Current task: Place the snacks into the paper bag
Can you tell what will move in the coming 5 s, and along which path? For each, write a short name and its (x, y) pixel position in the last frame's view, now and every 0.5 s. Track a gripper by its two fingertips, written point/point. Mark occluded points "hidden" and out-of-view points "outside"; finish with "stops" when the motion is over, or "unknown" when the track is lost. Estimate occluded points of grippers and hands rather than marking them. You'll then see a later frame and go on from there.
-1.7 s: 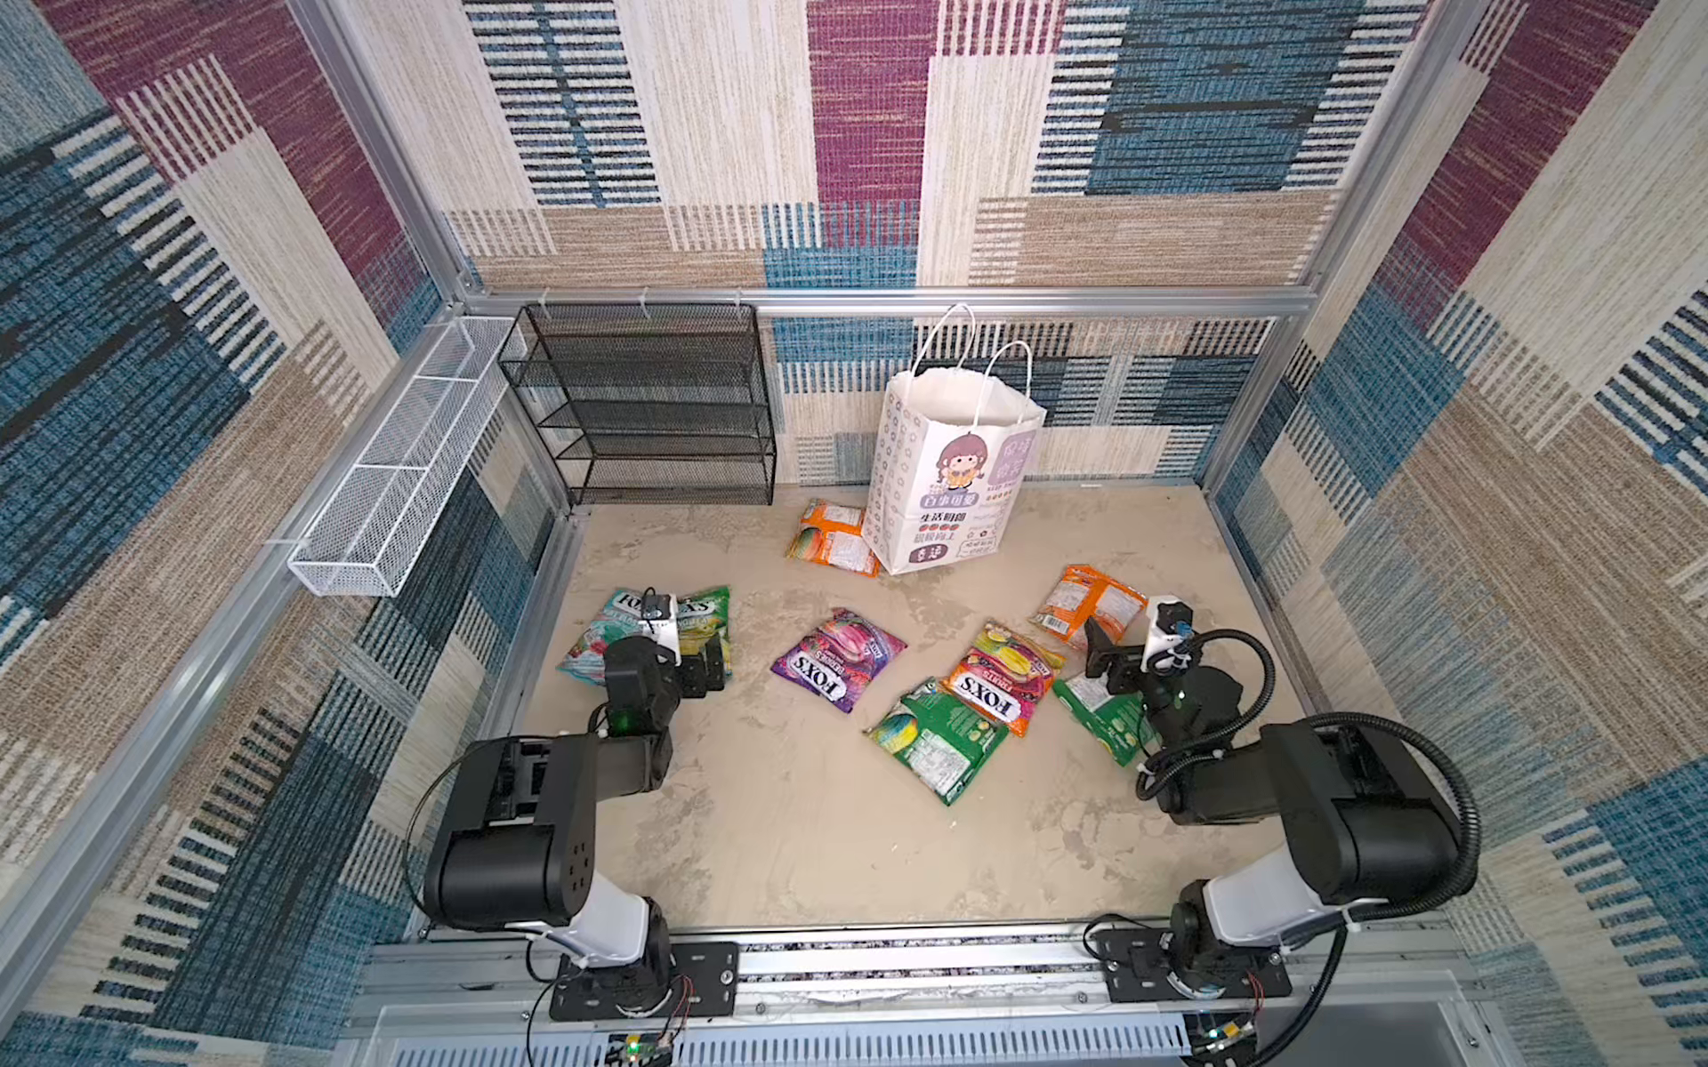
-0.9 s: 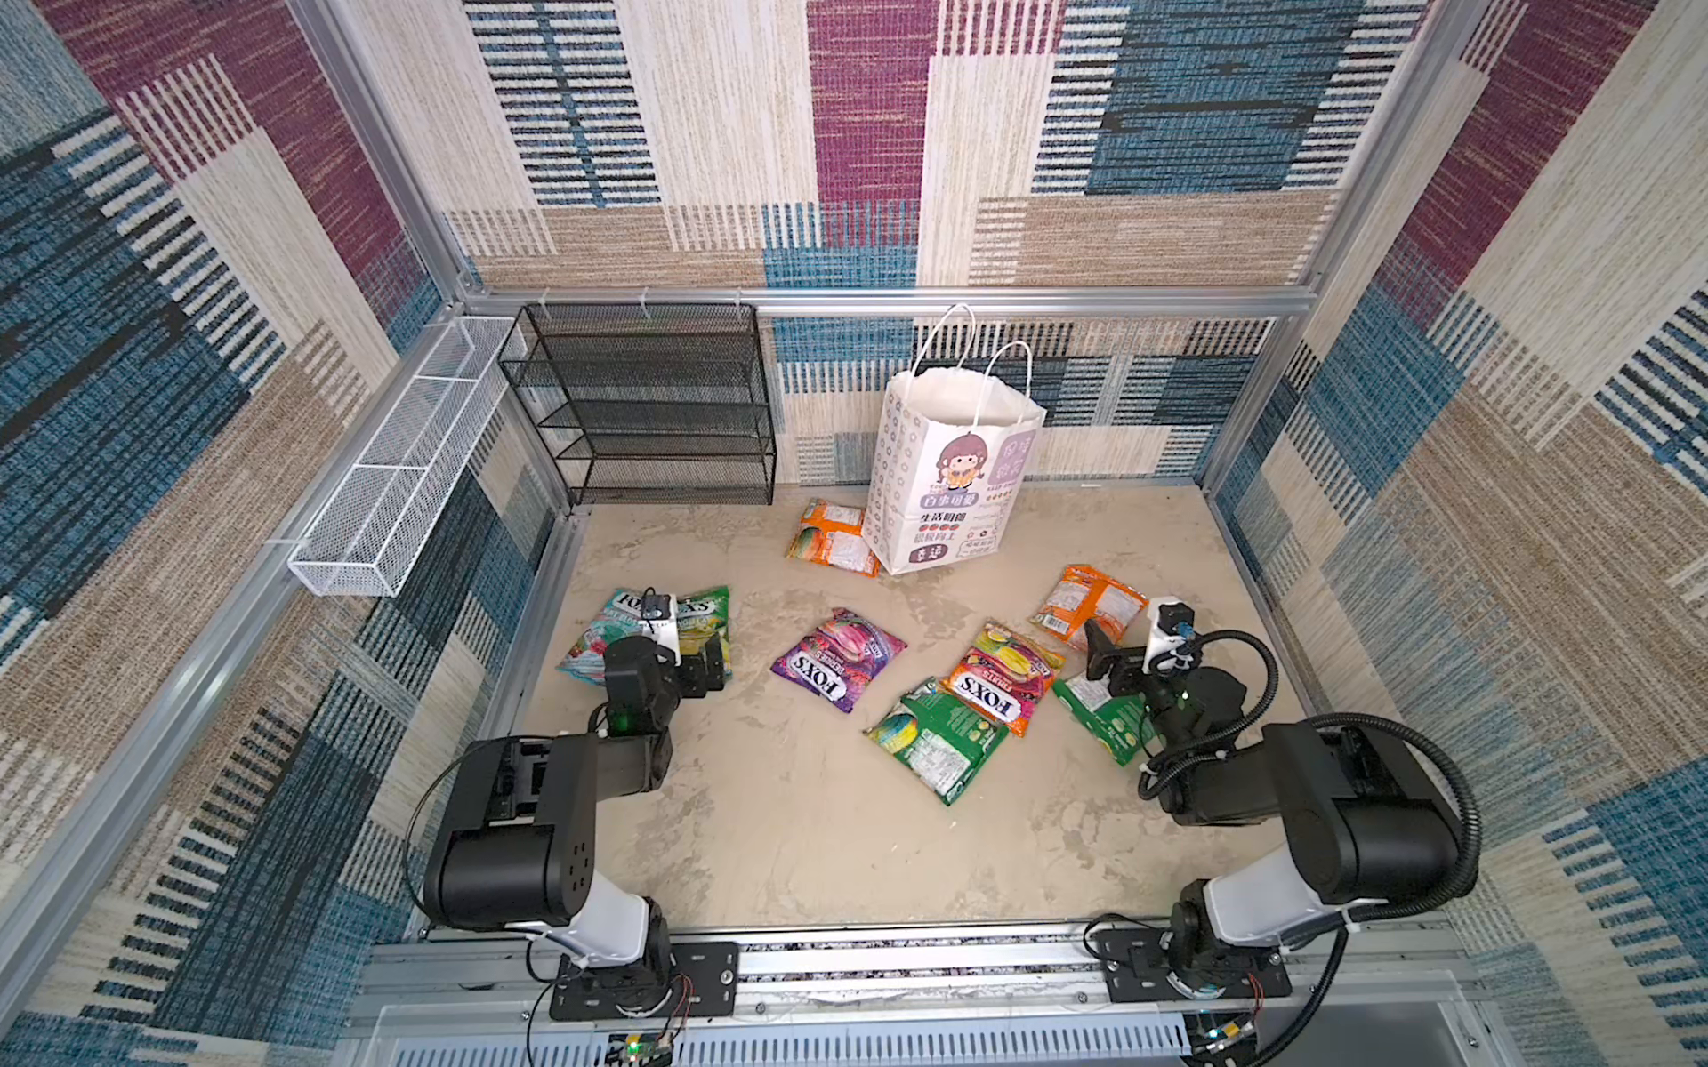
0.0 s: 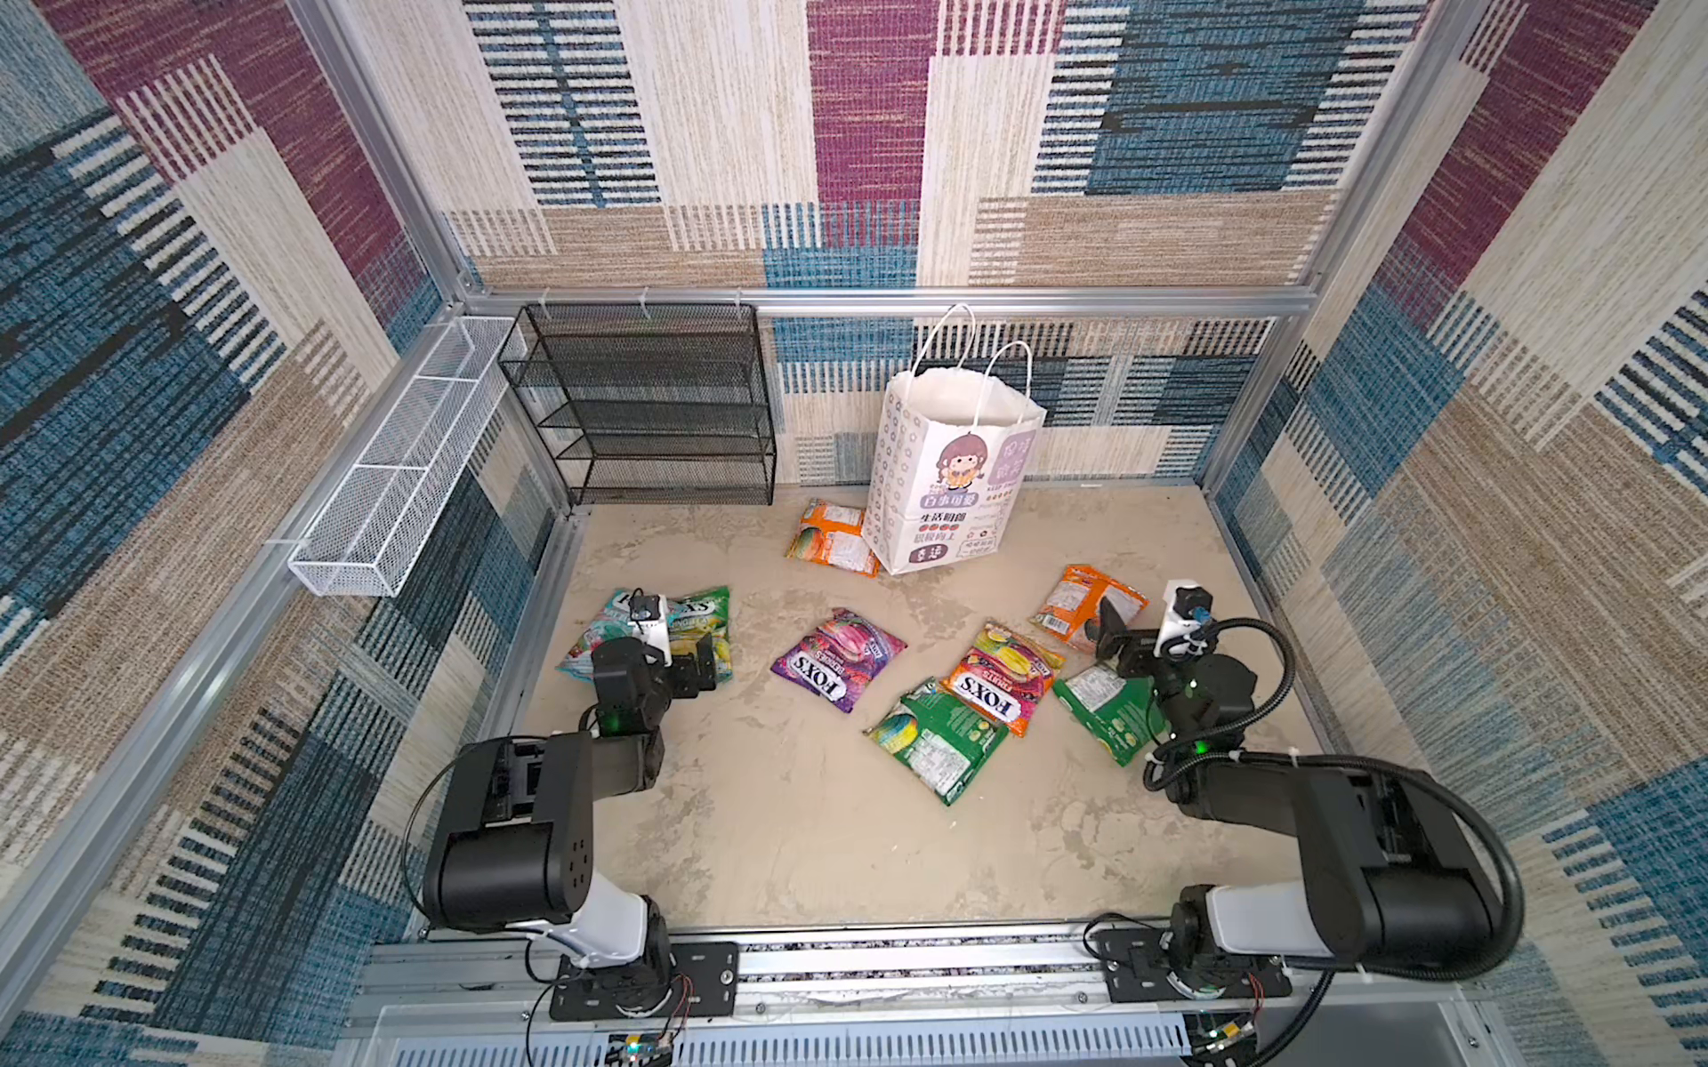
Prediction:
white paper bag: (950, 472) (950, 472) (950, 472) (950, 472) (946, 476) (944, 474) (942, 469) (894, 416) (812, 550) (755, 638) (750, 648)
robot's left gripper: (646, 639)/(710, 638) (632, 657)/(699, 650) (636, 558)/(701, 537) (712, 586)/(778, 591) (703, 597)/(771, 610) (704, 596)/(772, 609) (677, 594)/(747, 595) (622, 588)/(697, 573) (623, 616)/(699, 602) (635, 675)/(714, 677) (652, 696)/(723, 685)
robot's right gripper: (1104, 598)/(1173, 596) (1128, 478)/(1173, 517) (1051, 415)/(1077, 466) (984, 388)/(995, 433) (994, 438)/(1005, 477) (1004, 469)/(1006, 474) (998, 439)/(999, 441) (955, 399)/(956, 401) (853, 511)/(855, 512) (799, 591)/(800, 592) (801, 609)/(803, 610)

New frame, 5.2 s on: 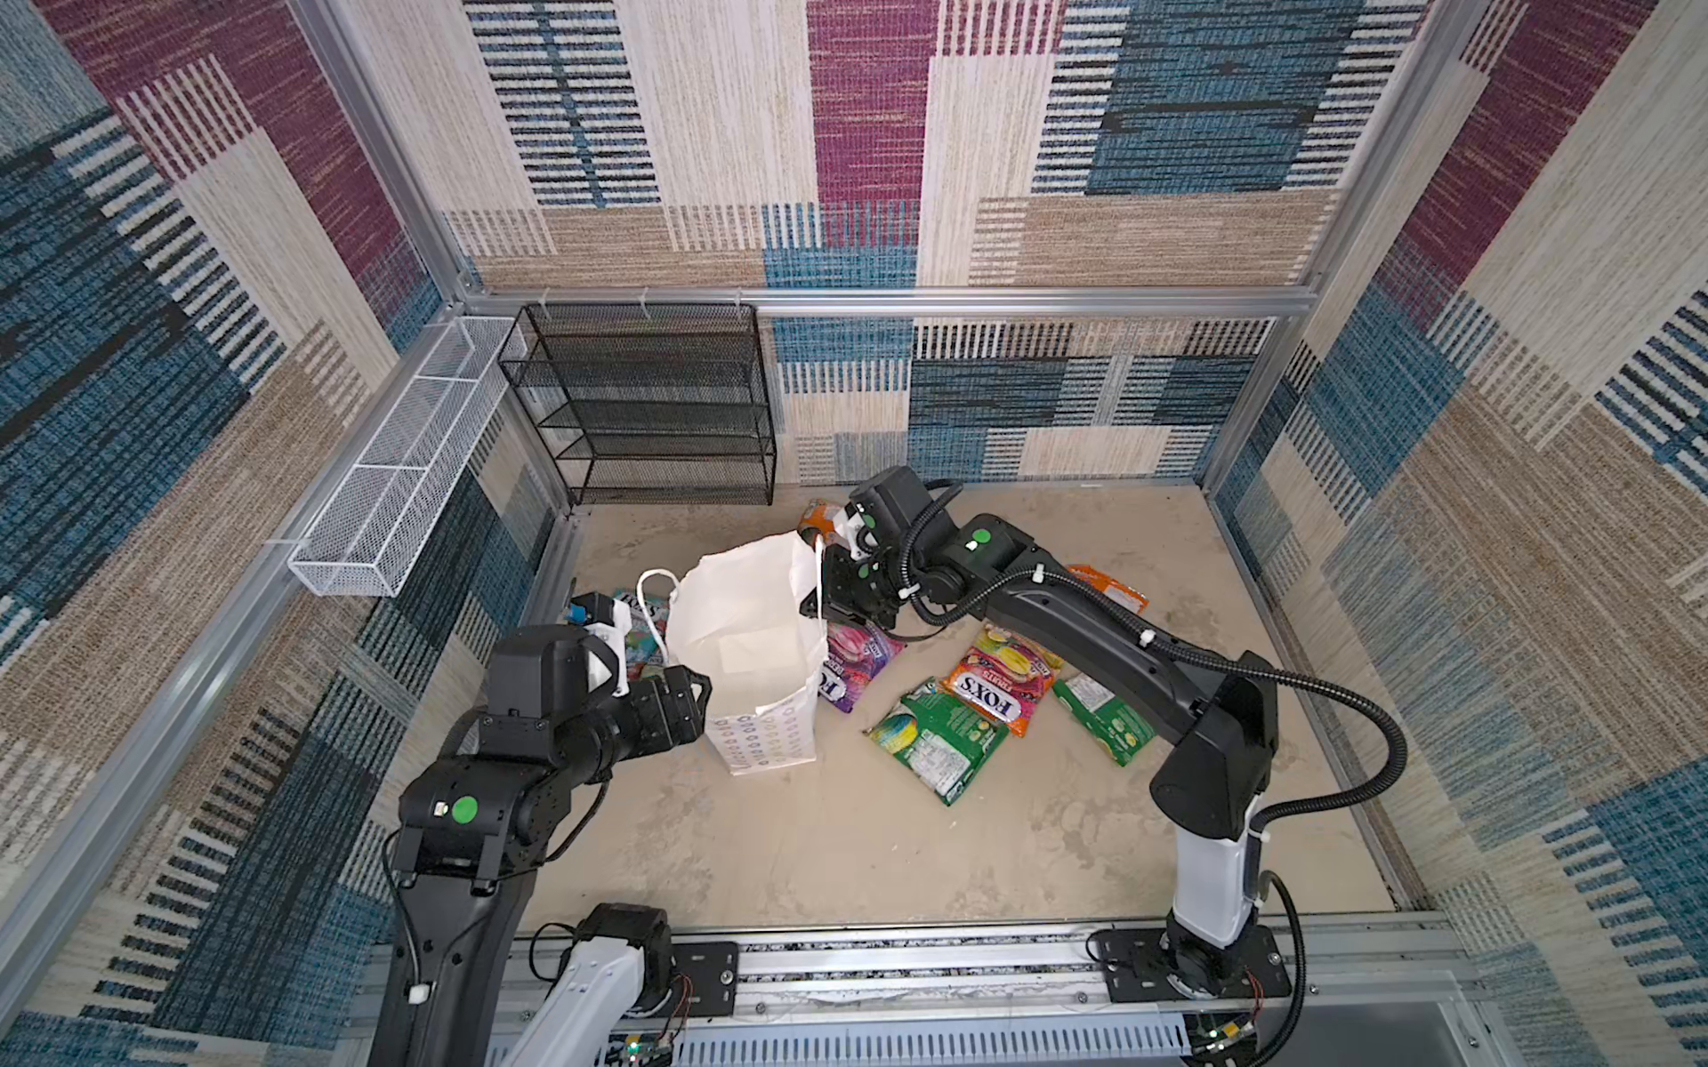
green snack packet: (1121, 704) (1121, 704) (1121, 704) (1121, 704) (1121, 704) (1120, 703) (1116, 697) (1112, 693) (1103, 692) (1081, 662) (1011, 565)
robot's left gripper: (643, 699)/(709, 683) (669, 675)/(686, 668) (682, 642)/(685, 641) stops
robot's right gripper: (801, 609)/(803, 610) (795, 599)/(806, 605) (810, 538)/(872, 554) (961, 521)/(1023, 543) (1063, 629)/(1119, 665) (1115, 669)/(1159, 721) (1113, 666)/(1153, 719) (1118, 676)/(1150, 719) (1120, 680)/(1126, 687) (1143, 655)/(1146, 658) (1137, 561)/(1140, 563)

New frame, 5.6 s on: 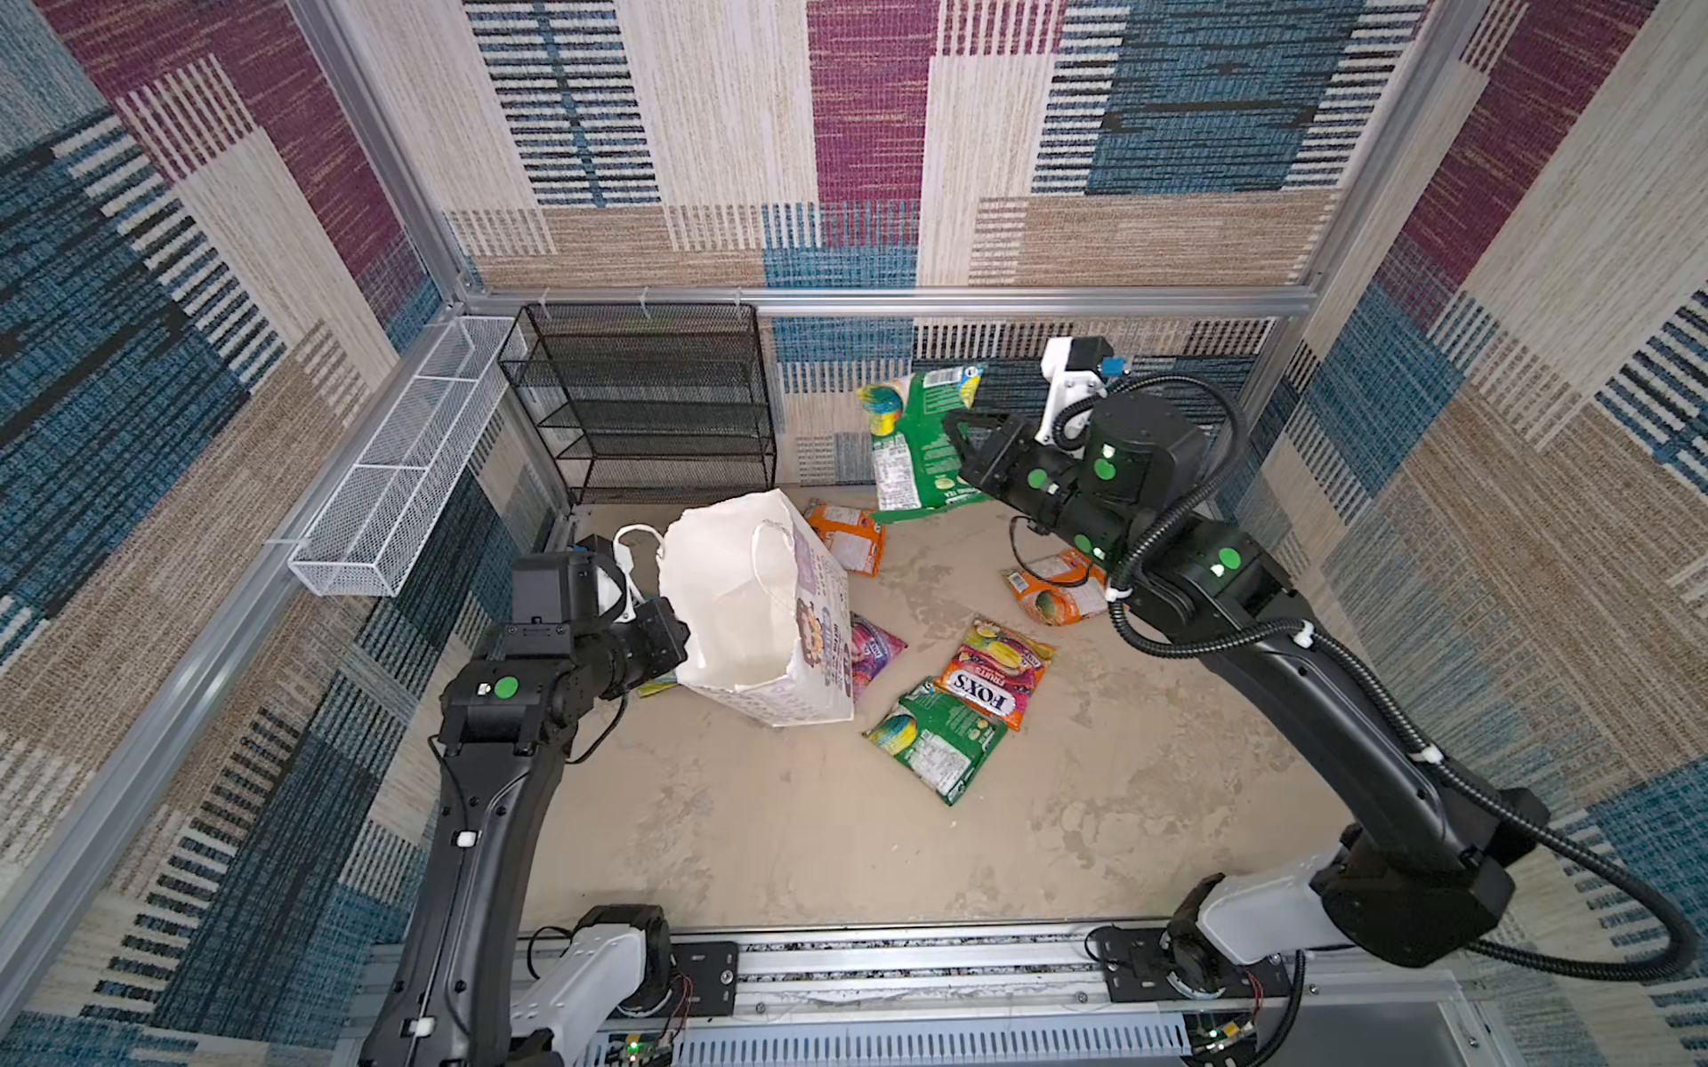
white paper bag: (761, 611) (756, 651) (757, 661) (748, 663) (739, 667) (740, 664) stops
green snack packet: (923, 443) (817, 454) (759, 488) (742, 533) (762, 575) (743, 590) (718, 597) (727, 666) (731, 682) stops
robot's left gripper: (684, 632)/(687, 630) (686, 658)/(689, 657) (693, 663)/(697, 662) (682, 673)/(685, 672) (678, 673)/(681, 671) (679, 668)/(682, 667) (683, 665)/(686, 663) (681, 670)/(685, 668) (686, 670)/(689, 668) (698, 670)/(701, 669) (705, 665)/(708, 664)
robot's right gripper: (949, 415)/(952, 417) (826, 420)/(831, 420) (796, 459)/(800, 459) (770, 517)/(775, 517) (772, 550)/(777, 550) (741, 567)/(746, 567) (720, 575)/(725, 575) (711, 569)/(755, 569) (778, 532)/(853, 521) (1025, 514)/(1085, 547) (1008, 558)/(1065, 586)

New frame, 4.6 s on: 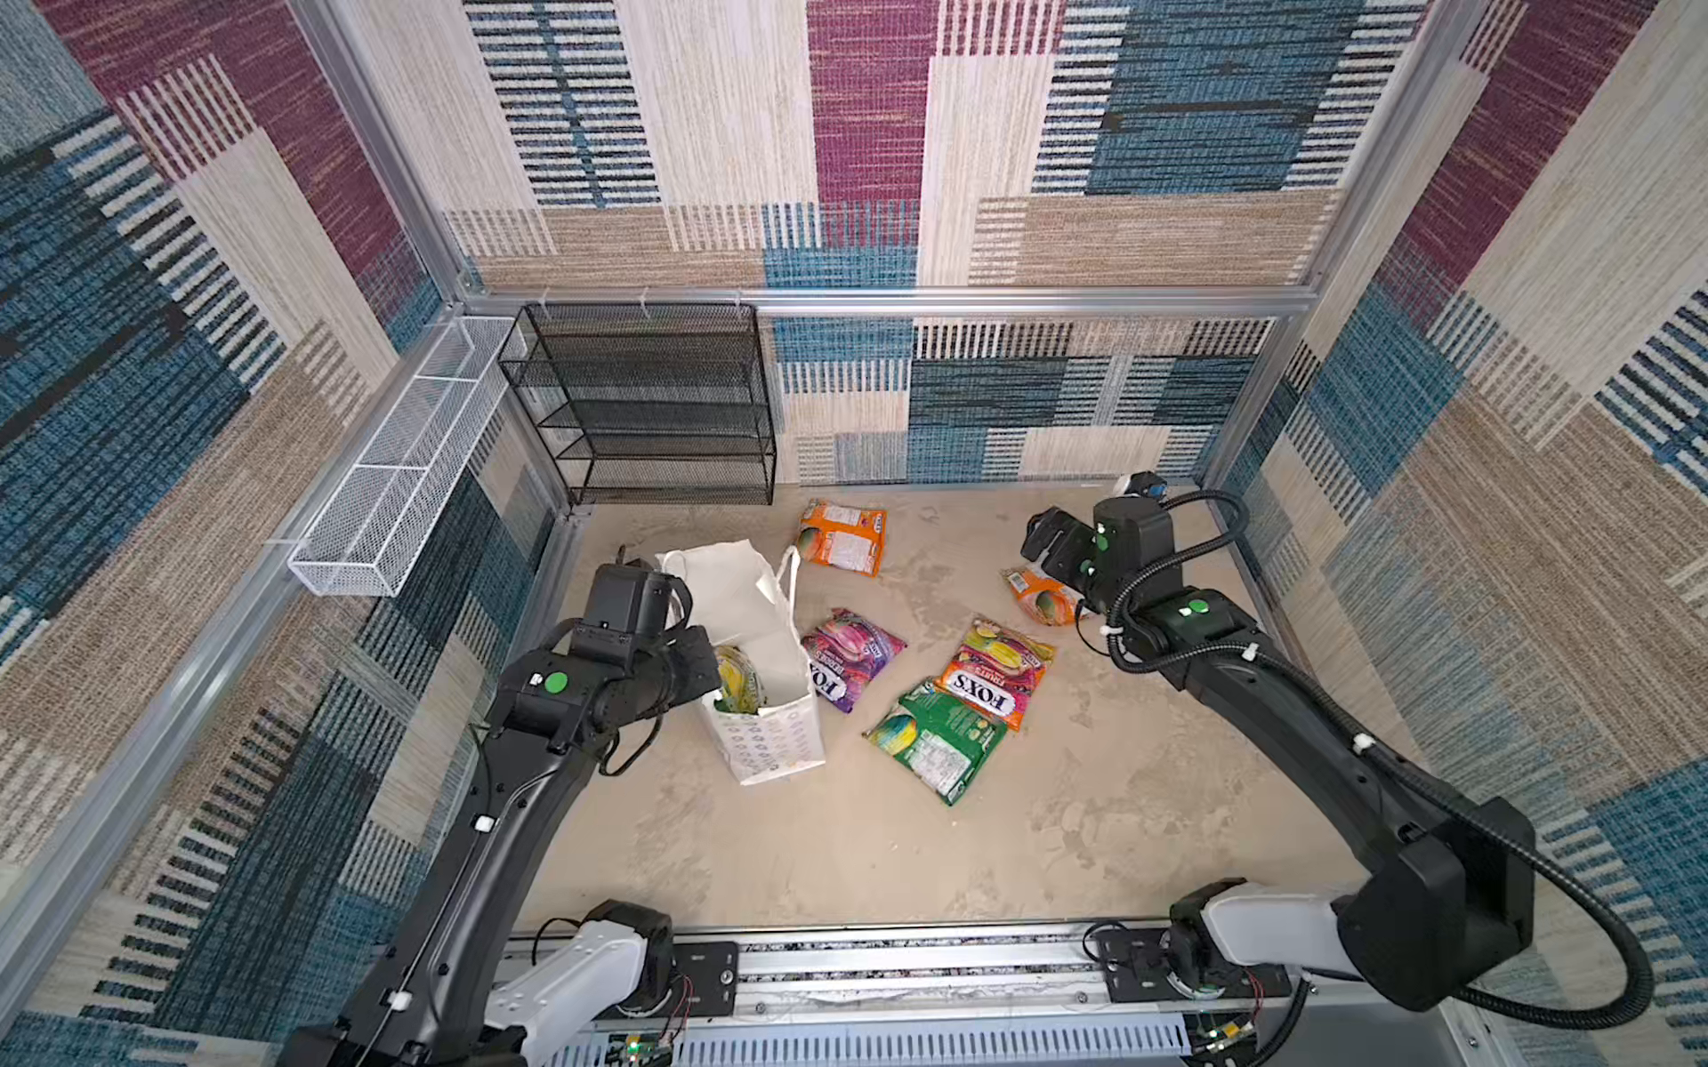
orange snack packet: (1065, 587) hidden hidden (1065, 595) (1049, 579) (1002, 532) (923, 504) (843, 544) (763, 584) (735, 608) (756, 697)
robot's right gripper: (1033, 521)/(1090, 556) (1007, 563)/(1064, 589) (1021, 592)/(1064, 609) (1047, 594)/(1049, 595) (1043, 581)/(1044, 581) (1014, 524)/(1016, 525) (933, 465)/(934, 465) (781, 437)/(782, 438) (721, 572)/(723, 572) (749, 576)/(750, 577) (745, 568)/(772, 569)

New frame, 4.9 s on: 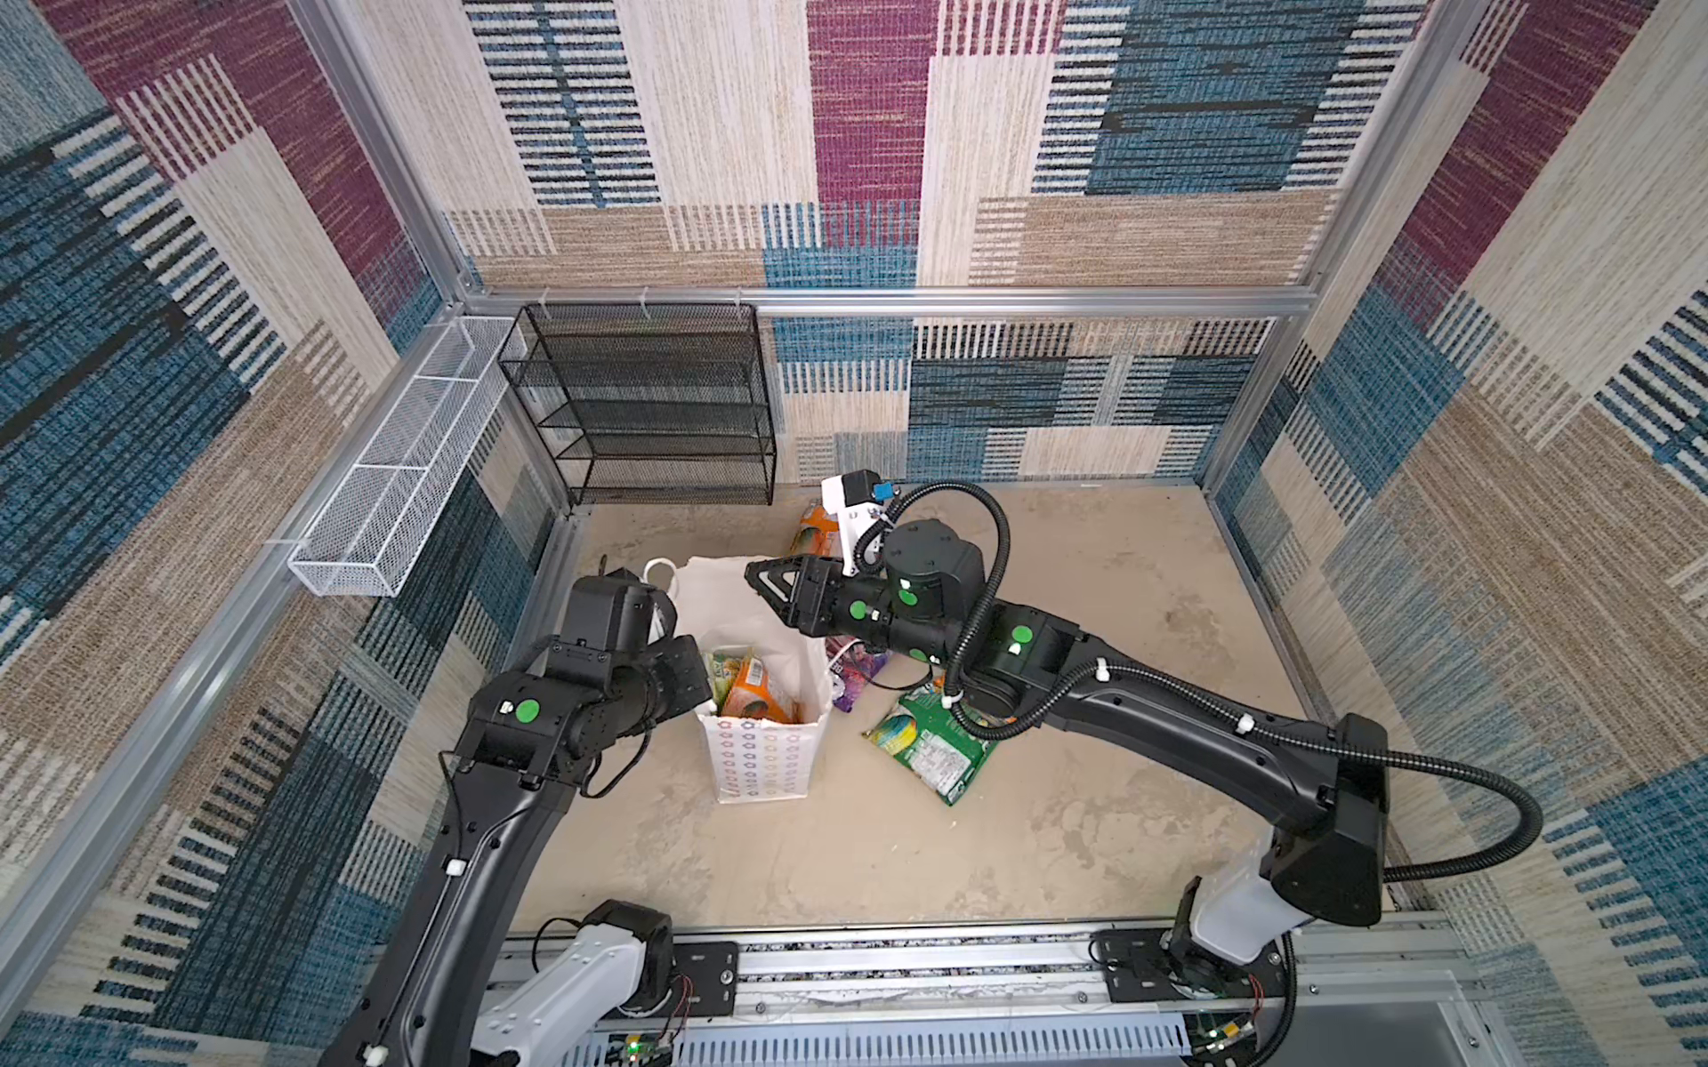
white paper bag: (750, 675) (739, 678) (742, 676) (744, 675) (748, 672) (750, 672) (750, 672) (755, 667) (761, 662) (766, 662) (779, 630)
green snack packet: (731, 688) (729, 688) (731, 688) (733, 688) (738, 686) (742, 688) (745, 688) (747, 686) (747, 680) (753, 680) (763, 648)
orange snack packet: (758, 696) (747, 704) (750, 703) (752, 702) (756, 696) (758, 696) (761, 699) (763, 694) (763, 691) (769, 694) (777, 662)
red and yellow Fox's candy packet: hidden (993, 672) (993, 672) (993, 672) (993, 672) (993, 670) (993, 670) (993, 670) (990, 670) (993, 667) (1020, 646)
robot's left gripper: (694, 675)/(697, 673) (696, 675)/(699, 674) (699, 676)/(702, 674) (705, 671)/(708, 670) (708, 665)/(711, 664) (717, 661)/(720, 659) (725, 657)/(728, 655) (725, 650)/(728, 648) (727, 648)/(730, 646) (734, 648)/(737, 647) (738, 615)/(741, 614)
robot's right gripper: (747, 571)/(769, 572) (813, 517)/(875, 513) (1013, 539)/(1067, 575) (1051, 607)/(1081, 660) (1030, 632)/(1050, 687) (1027, 614)/(1043, 653) (1038, 607)/(1059, 645) (1029, 629)/(1047, 672) (1018, 642)/(1028, 665) (1026, 645)/(1026, 647) (1041, 618)/(1042, 619)

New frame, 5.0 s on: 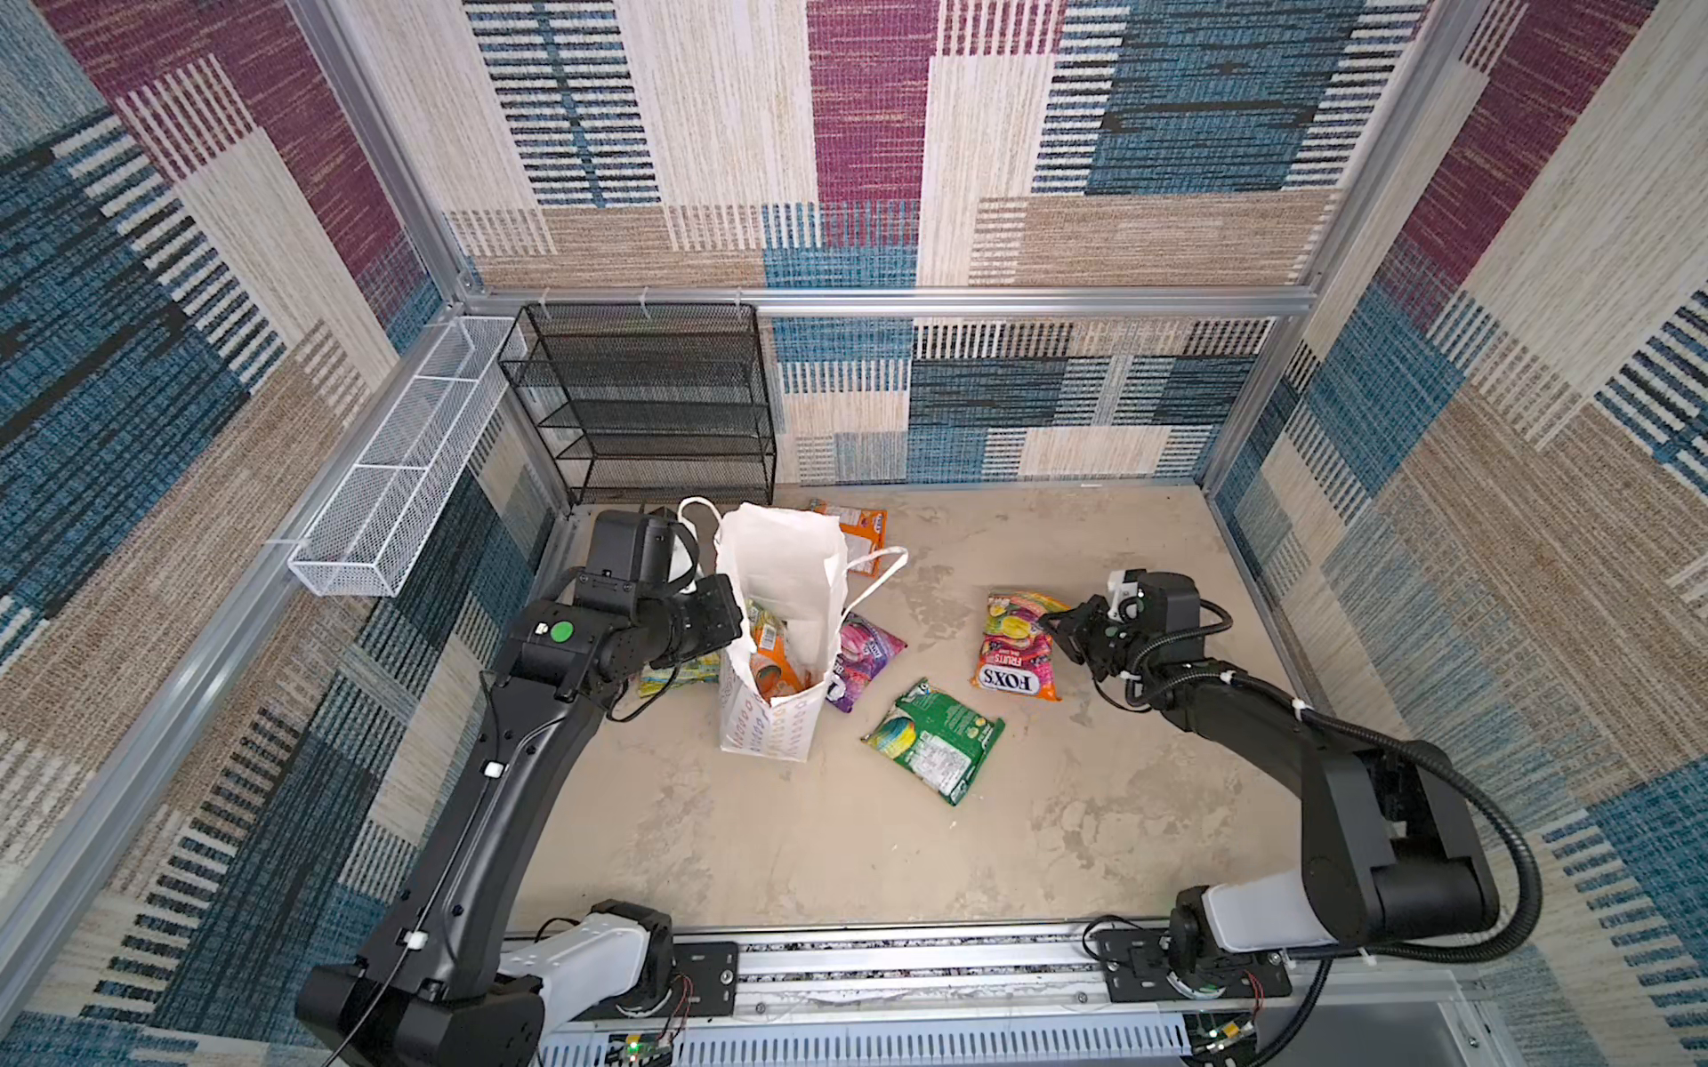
red and yellow Fox's candy packet: (1020, 646) (1084, 541) (1010, 474) (897, 497) (783, 532) (766, 560) (770, 588) (766, 622) (763, 643) stops
robot's left gripper: (738, 615)/(741, 614) (705, 635)/(707, 634) stops
robot's right gripper: (1041, 618)/(1042, 619) (1115, 528)/(1116, 529) (1039, 451)/(1040, 452) (878, 457)/(879, 458) (774, 494)/(776, 494) (766, 538)/(768, 539) (761, 548)/(765, 549) (726, 521)/(792, 530) (795, 540)/(857, 542) (950, 640)/(1003, 663) (960, 715)/(1002, 752)

